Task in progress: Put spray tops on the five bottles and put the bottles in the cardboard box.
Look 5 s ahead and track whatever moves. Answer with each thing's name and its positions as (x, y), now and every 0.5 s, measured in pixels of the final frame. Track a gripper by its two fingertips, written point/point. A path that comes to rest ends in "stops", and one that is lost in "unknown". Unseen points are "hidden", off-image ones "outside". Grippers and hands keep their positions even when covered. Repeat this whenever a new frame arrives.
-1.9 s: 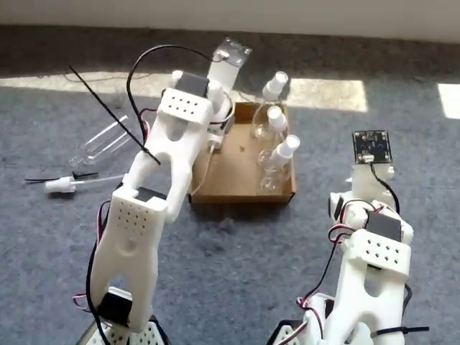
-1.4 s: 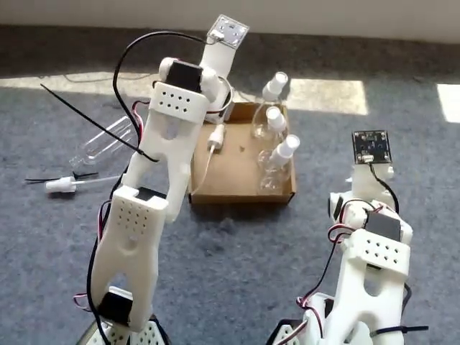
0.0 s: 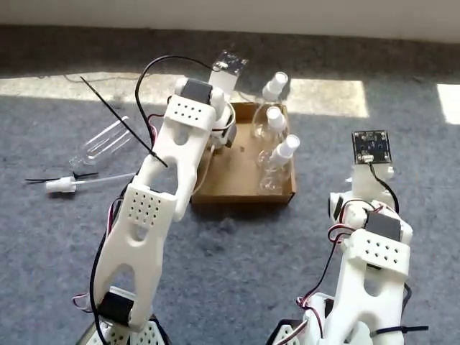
white spray top with tube: (213, 145) (213, 145) (212, 144) (205, 124) (164, 69) (101, 30) (72, 52) (104, 55) (150, 53) (133, 69) (110, 80)
clear plastic bottle: hidden hidden hidden hidden hidden hidden (199, 176) (192, 190) (183, 208) stops
left gripper: (206, 139)/(230, 147) (207, 141)/(230, 150) (207, 140)/(227, 150) (200, 117)/(215, 123) (154, 64)/(177, 67) (83, 30)/(122, 29) (53, 48)/(104, 43) (87, 50)/(133, 45) (137, 47)/(173, 45) (119, 66)/(158, 61) (94, 82)/(139, 75)
right gripper: (338, 201)/(377, 205) (338, 201)/(377, 205) (338, 201)/(377, 205) (338, 201)/(377, 205) (341, 189)/(380, 194) (303, 177)/(341, 174) (200, 189)/(231, 163) (173, 205)/(203, 173) (165, 221)/(195, 188) stops

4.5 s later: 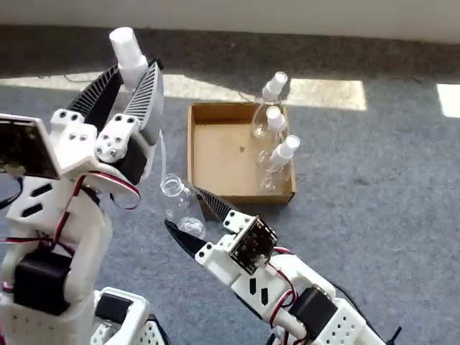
white spray top with tube: (133, 69) (110, 80) (134, 82) (126, 84) (121, 86) (115, 88) (120, 95) (134, 118) (156, 159) (174, 179) (218, 142)
clear plastic bottle: (183, 208) (184, 209) (178, 222) (178, 222) (178, 222) (177, 222) (177, 222) (179, 219) (184, 214) (184, 213) (218, 180)
left gripper: (119, 66)/(158, 61) (94, 82)/(139, 75) (120, 80)/(157, 73) (111, 80)/(149, 73) (107, 84)/(145, 77) (102, 87)/(140, 80) (106, 94)/(143, 87) (120, 117)/(155, 112) (140, 147)/(178, 153) (139, 144)/(189, 159) (125, 120)/(177, 130)
right gripper: (165, 221)/(195, 188) (167, 222)/(195, 189) (161, 236)/(188, 202) (161, 236)/(188, 202) (161, 236)/(188, 202) (161, 236)/(188, 201) (161, 236)/(188, 201) (164, 233)/(191, 199) (168, 227)/(196, 195) (169, 225)/(197, 193) (201, 186)/(235, 161)

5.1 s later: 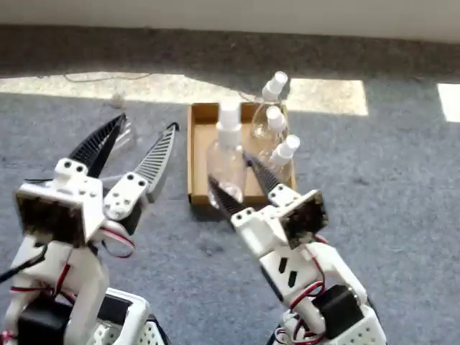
white spray top with tube: (229, 132) (354, 101) (293, 95) (231, 89) (170, 83) (165, 99) (159, 114) (157, 119) (160, 117) (164, 116) (164, 117)
clear plastic bottle: (226, 172) (315, 137) (268, 136) (221, 135) (174, 134) (167, 146) (161, 159) (158, 163) (159, 161) stops
left gripper: (124, 115)/(175, 124) (120, 131)/(168, 138) (124, 142)/(172, 152) (127, 153)/(176, 166) (131, 164)/(180, 180) (134, 164)/(178, 180) (137, 163)/(176, 180) (138, 162)/(174, 179) (138, 163)/(174, 179) stops
right gripper: (209, 176)/(244, 153) (296, 134)/(355, 129) (250, 136)/(301, 123) (203, 137)/(248, 117) (157, 139)/(194, 111) (150, 153)/(188, 126) (144, 167)/(182, 141) (141, 171)/(178, 146) (140, 163)/(177, 136) (139, 150)/(177, 123) (138, 148)/(176, 126)

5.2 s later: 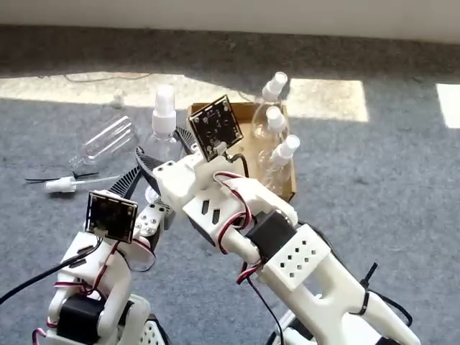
white spray top with tube: (165, 118) (162, 119) (186, 98) (193, 73) (194, 66) (204, 64) (211, 73) (211, 88) (206, 86) stops
clear plastic bottle: (162, 162) (162, 162) (186, 142) (195, 112) (195, 100) (204, 97) (209, 105) (210, 119) (205, 117) stops
left gripper: (141, 166)/(177, 182) (140, 166)/(178, 181) (150, 164)/(192, 178) (137, 158)/(180, 167) (121, 151)/(165, 155) stops
right gripper: (137, 149)/(176, 128) (137, 149)/(175, 127) (163, 126)/(201, 110) (174, 99)/(211, 87) (176, 88)/(210, 78) (186, 83)/(219, 75) (192, 92)/(225, 85) (193, 105)/(225, 99) (188, 102)/(220, 96) stops

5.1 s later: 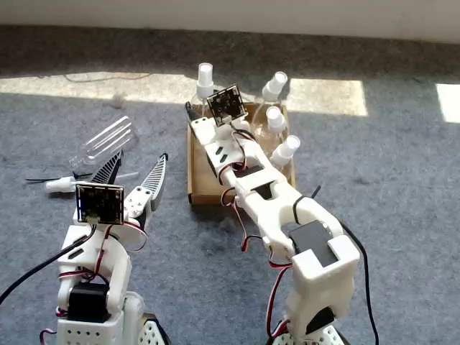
white spray top with tube: (205, 87) (211, 91) (208, 91) (213, 98) (212, 98) hidden hidden hidden (213, 101) stops
clear plastic bottle: (205, 117) (209, 121) (208, 121) (211, 127) stops
left gripper: (121, 151)/(165, 155) (121, 151)/(165, 155) (121, 151)/(165, 155) (121, 151)/(165, 155) (121, 151)/(165, 155) (121, 151)/(165, 155) (121, 151)/(165, 155) (61, 155)/(97, 153) (7, 156)/(39, 151) (34, 141)/(85, 150) (79, 130)/(124, 152)
right gripper: (187, 103)/(219, 96) (193, 106)/(224, 100) (192, 106)/(223, 101) (192, 106)/(229, 101) (189, 109)/(230, 102) (189, 101)/(229, 93) (178, 62)/(219, 51) (166, 113)/(203, 98) (172, 178)/(203, 158) (243, 200)/(272, 177) (313, 248)/(343, 227)

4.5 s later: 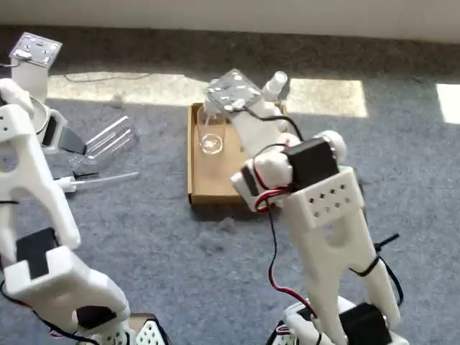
clear plastic bottle: (106, 142) (106, 142) (107, 143) (102, 136) (97, 115) (170, 158) (246, 215) (271, 209) (297, 203) (300, 198) (308, 172)
left gripper: (34, 141)/(85, 150) (79, 130)/(124, 152) (96, 133)/(137, 157) (96, 129)/(128, 157) (93, 108)/(119, 138) (166, 148)/(180, 185) (247, 201)/(245, 235) (272, 195)/(280, 227) (296, 189)/(315, 218) (300, 186)/(317, 219) (303, 161)/(321, 195)
right gripper: (243, 200)/(272, 177) (313, 248)/(343, 227) (312, 278)/(341, 259) (310, 280)/(338, 262) (313, 279)/(341, 263) (322, 274)/(352, 263) (342, 254)/(374, 247) (369, 220)/(402, 210) (397, 185)/(431, 172) stops

